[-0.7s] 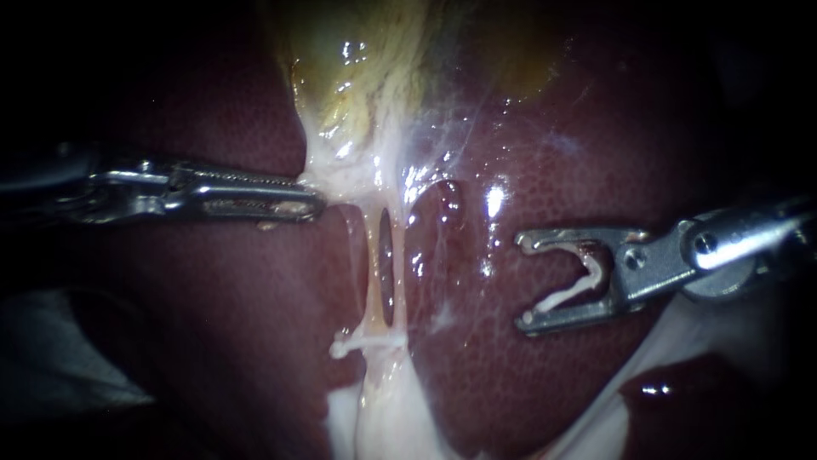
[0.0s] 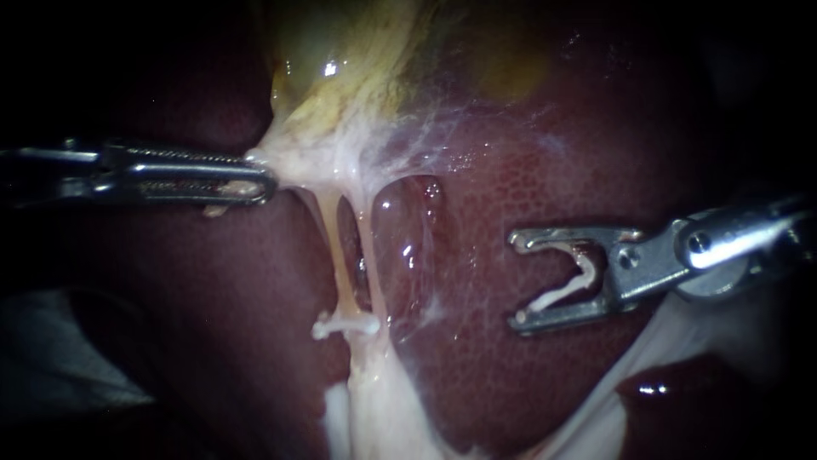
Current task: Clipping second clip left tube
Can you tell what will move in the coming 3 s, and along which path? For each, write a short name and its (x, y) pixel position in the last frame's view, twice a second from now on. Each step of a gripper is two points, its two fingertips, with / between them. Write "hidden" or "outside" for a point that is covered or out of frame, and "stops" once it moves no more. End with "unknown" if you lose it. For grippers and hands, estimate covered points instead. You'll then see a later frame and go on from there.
white surgical clip: (563, 276) (483, 300) (426, 311) (396, 315) (370, 326) (344, 343) (337, 354)
white locking clip: (345, 326) (347, 327) (347, 328) (347, 329) (343, 337) (336, 349) (333, 356)
right clip applier gripper: (511, 238)/(512, 323) (433, 263)/(429, 348) (380, 279)/(372, 355) (358, 285)/(347, 358) (331, 297)/(322, 368) (298, 314)/(296, 381) (292, 328)/(288, 387)

